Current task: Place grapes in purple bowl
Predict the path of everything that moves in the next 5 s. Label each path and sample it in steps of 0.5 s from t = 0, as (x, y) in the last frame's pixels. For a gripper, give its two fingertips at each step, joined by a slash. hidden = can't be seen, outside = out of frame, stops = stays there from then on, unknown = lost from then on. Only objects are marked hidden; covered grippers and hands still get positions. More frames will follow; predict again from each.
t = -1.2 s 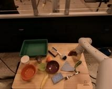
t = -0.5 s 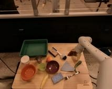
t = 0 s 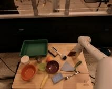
bunch of dark red grapes: (73, 54) (73, 53) (73, 53) (73, 53) (73, 53) (73, 53) (73, 53) (73, 53) (72, 54) (70, 55) (68, 56)
robot gripper: (76, 58)/(70, 52) (75, 58)/(70, 52) (75, 57)/(70, 52) (75, 57)/(70, 52) (75, 56)/(71, 52) (74, 56)/(71, 53) (74, 55)/(71, 53) (74, 55)/(71, 53) (73, 55)/(70, 53) (71, 56)/(69, 55) (70, 57)/(67, 56)

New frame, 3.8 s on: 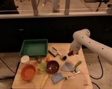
bunch of dark red grapes: (73, 53) (71, 54) (69, 56) (67, 57) (65, 58) (63, 59) (61, 61) (60, 62) (58, 63) (56, 64) (55, 65)
robot gripper: (74, 55)/(71, 53) (72, 56)/(69, 54) (70, 57)/(67, 55) (69, 58)/(65, 57) (67, 59)/(63, 58) (65, 60)/(62, 59) (63, 62)/(60, 60) (62, 63)/(58, 62) (60, 64)/(56, 63) (58, 65)/(54, 64) (57, 66)/(53, 65)

